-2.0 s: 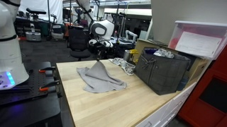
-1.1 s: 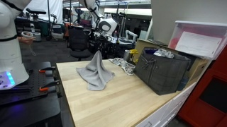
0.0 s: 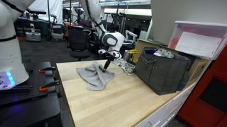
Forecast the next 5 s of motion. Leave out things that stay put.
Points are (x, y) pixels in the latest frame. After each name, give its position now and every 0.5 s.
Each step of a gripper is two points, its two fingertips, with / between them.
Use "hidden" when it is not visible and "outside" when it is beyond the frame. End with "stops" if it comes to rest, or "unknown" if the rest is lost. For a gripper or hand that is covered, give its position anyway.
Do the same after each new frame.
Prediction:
gray towel: (96, 75) (96, 75) (96, 75) (96, 75) (96, 75) (96, 75) (96, 75) (98, 76) (101, 77) (103, 79) (104, 79)
gripper: (104, 72)/(106, 69) (108, 76)/(108, 71) (106, 73)/(105, 68) (110, 74)/(108, 70) (110, 75)/(109, 70) (110, 75)/(110, 72) (109, 73)/(109, 73) (114, 75)/(114, 75) (123, 79)/(123, 79) (128, 80)/(128, 79) (119, 79)/(121, 77)

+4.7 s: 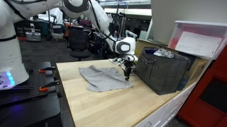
gripper: (127, 80)/(128, 79) (114, 77)/(118, 75) (101, 75)/(107, 73) (89, 83)/(97, 81) (83, 86)/(93, 85) (82, 85)/(93, 83) (79, 83)/(91, 82) (77, 86)/(89, 85) (81, 92)/(90, 91) (87, 92)/(89, 92) (91, 93)/(91, 93)

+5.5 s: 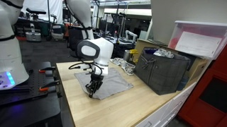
gripper: (91, 97)/(92, 96) (92, 94)/(98, 90) (95, 81)/(102, 76) (97, 75)/(101, 70) (107, 72)/(106, 66) (111, 62)/(107, 56) (111, 61)/(106, 55) (118, 52)/(113, 47) (121, 40)/(116, 36) (119, 37)/(113, 32) (120, 37)/(113, 34)

